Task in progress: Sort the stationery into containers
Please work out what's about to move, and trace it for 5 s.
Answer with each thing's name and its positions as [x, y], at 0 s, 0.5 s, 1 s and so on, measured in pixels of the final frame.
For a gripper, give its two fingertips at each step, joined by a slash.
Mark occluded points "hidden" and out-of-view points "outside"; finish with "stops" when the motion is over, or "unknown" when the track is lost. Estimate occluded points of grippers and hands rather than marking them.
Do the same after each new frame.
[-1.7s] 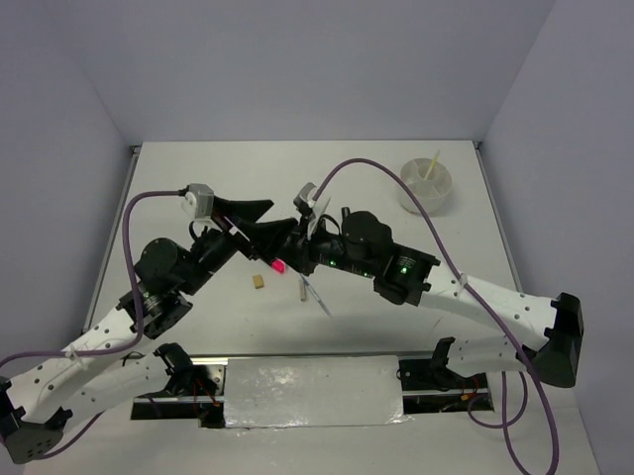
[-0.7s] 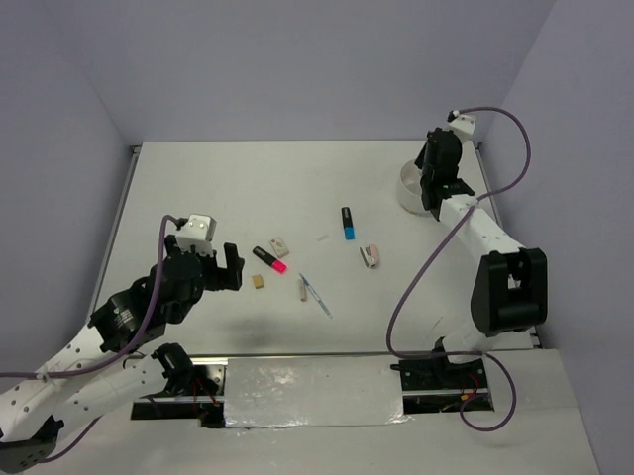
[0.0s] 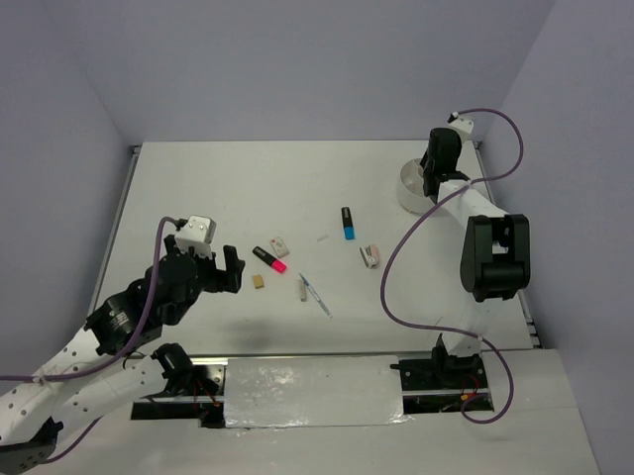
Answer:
clear pen cap: [322, 237] [322, 237] [322, 237] [322, 237] hidden hidden hidden hidden hidden hidden [335, 222]
robot's left gripper: [208, 253]/[244, 261] [209, 253]/[245, 261] [205, 253]/[242, 259] [205, 253]/[241, 258] [278, 233]/[309, 241] [315, 232]/[325, 242] [319, 231]/[328, 241] [318, 232]/[326, 241] [324, 235]/[325, 236] [332, 229]/[333, 230] [334, 227]/[335, 229]
robot's right gripper: [436, 155]/[439, 156] [428, 151]/[442, 157] [425, 115]/[455, 131] [357, 190]/[389, 192] [384, 230]/[405, 231] [382, 246]/[401, 245] [377, 253]/[396, 251] [377, 254]/[396, 250] [377, 254]/[396, 250] [381, 249]/[400, 246] [367, 236]/[384, 238]

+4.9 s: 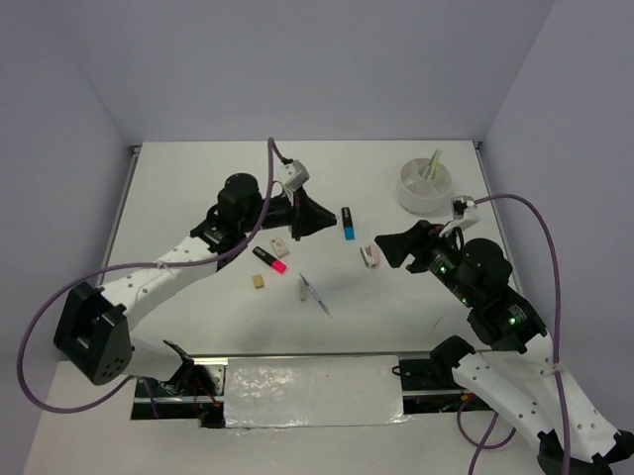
clear pen cap: [336, 218] [331, 236] [326, 254] [322, 259] hidden hidden hidden [287, 257] hidden hidden hidden
robot's left gripper: [335, 218]/[336, 220] [328, 244]/[329, 246] [323, 252]/[324, 255] [322, 259]/[322, 262] [320, 261]/[320, 263] [320, 256]/[319, 268] [318, 242]/[319, 276] [320, 243]/[318, 269] [316, 239]/[317, 268] [316, 240]/[317, 253] [314, 238]/[316, 250]
robot's right gripper: [376, 236]/[397, 236] [347, 241]/[358, 245] [336, 249]/[331, 256] [328, 253]/[316, 263] [315, 261]/[307, 267] [313, 260]/[307, 265] [323, 250]/[312, 254] [297, 253]/[289, 258] [309, 248]/[299, 251] [303, 247]/[294, 251] [302, 246]/[293, 250]

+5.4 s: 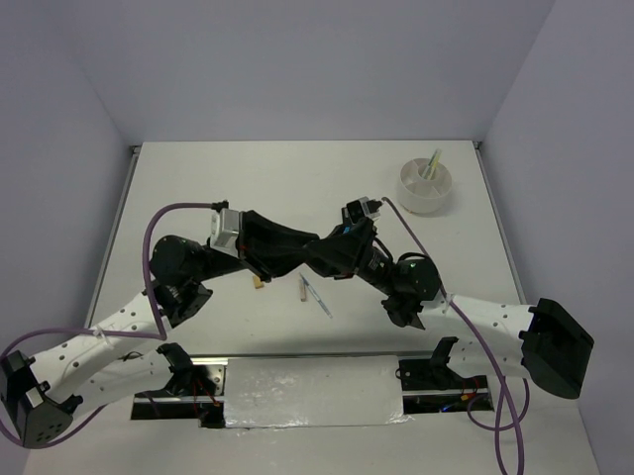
clear pen cap: hidden [321, 279] hidden [244, 261] [236, 244] [238, 231] hidden hidden hidden hidden hidden
robot's left gripper: [317, 237]/[319, 250] [317, 236]/[319, 248] [260, 208]/[280, 213] [216, 221]/[251, 217] [199, 226]/[232, 217] [208, 208]/[236, 195] [235, 213]/[250, 196] [236, 218]/[249, 204] [239, 217]/[248, 207] [244, 211]/[244, 211] [274, 197]/[274, 197]
robot's right gripper: [307, 243]/[294, 247] [319, 240]/[296, 246] [346, 197]/[350, 206] [353, 229]/[370, 233] [353, 239]/[374, 239] [352, 250]/[374, 247] [351, 254]/[373, 250] stops

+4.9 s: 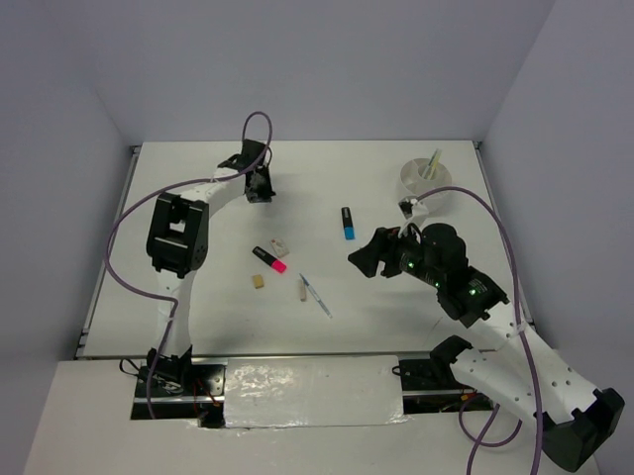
robot's left gripper: [269, 200]/[269, 200] [334, 214]/[334, 214] [338, 273]/[338, 273] [338, 270]/[341, 281] [343, 252]/[350, 270] [341, 234]/[352, 244] [340, 238]/[365, 231] [320, 265]/[331, 252] [330, 276]/[339, 264] stops
robot's right gripper: [349, 256]/[369, 251] [367, 249]/[387, 243] [388, 255]/[410, 248] [388, 256]/[410, 249] [388, 256]/[410, 249] [388, 256]/[411, 249] [402, 250]/[424, 245] [408, 254]/[431, 249] [412, 257]/[434, 251] stops

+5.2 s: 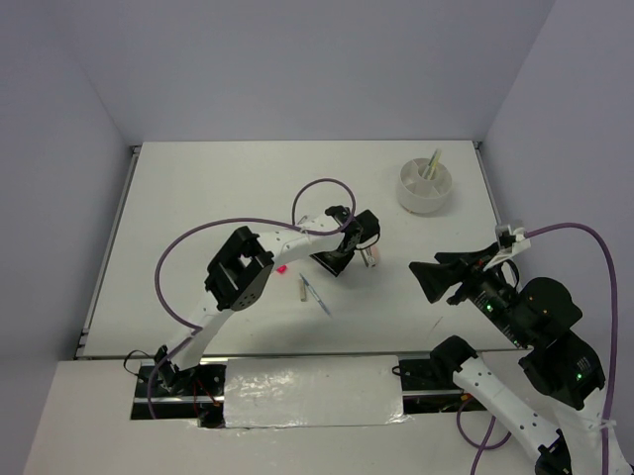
blue pen: [316, 295] [316, 295] [316, 295] [316, 295] [316, 295] [316, 295] [320, 293] [343, 280] [350, 254] [321, 275] [307, 269]
clear pen cap: hidden hidden hidden hidden [211, 249] [211, 250] [214, 251] [234, 243] [287, 212] [296, 206] [291, 211]
robot's left gripper: [332, 272]/[337, 265] [335, 270]/[337, 268] [337, 232]/[339, 230] [239, 200]/[242, 200] [217, 243]/[220, 244] [213, 254]/[216, 254] [212, 254]/[215, 254] [230, 248]/[233, 249] [294, 210]/[295, 211] [294, 207]/[295, 209] [293, 213]/[294, 214]
robot's right gripper: [411, 260]/[434, 252] [413, 261]/[436, 253] [408, 262]/[432, 253] [343, 276]/[364, 269] [323, 290]/[337, 283] [312, 292]/[324, 285] [312, 293]/[320, 288] [343, 273]/[344, 273] [353, 251]/[354, 251] [309, 283]/[309, 282] [303, 266]/[303, 265]

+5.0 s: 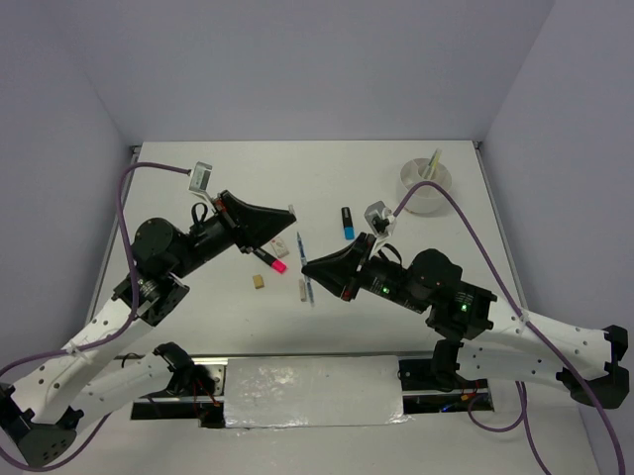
blue pen: [306, 269] [308, 265] [308, 263] [308, 262] [307, 258] [308, 256] [310, 258] [303, 253] [300, 254] [301, 261] [298, 262]
clear pen cap: [291, 211] [293, 211] [295, 213] [297, 215] [297, 217] [298, 220] [298, 224] [294, 220] [292, 221] [293, 229] [290, 231]
robot's left gripper: [293, 213]/[293, 214] [293, 212]/[294, 213] [297, 217]/[298, 217] [297, 216]/[298, 217] [298, 219]/[298, 219] [298, 220]/[298, 221] [300, 228]/[301, 230] [302, 237]/[303, 239] [300, 247]/[300, 250] [298, 232]/[302, 254] [287, 205]/[292, 215]
robot's right gripper: [303, 265]/[304, 264] [306, 262]/[307, 261] [305, 261]/[306, 260] [305, 261]/[306, 260] [305, 258]/[306, 257] [304, 252]/[305, 251] [307, 254]/[309, 253] [300, 247]/[301, 246] [285, 267]/[295, 253] [286, 270]/[287, 268] [284, 273]/[285, 271]

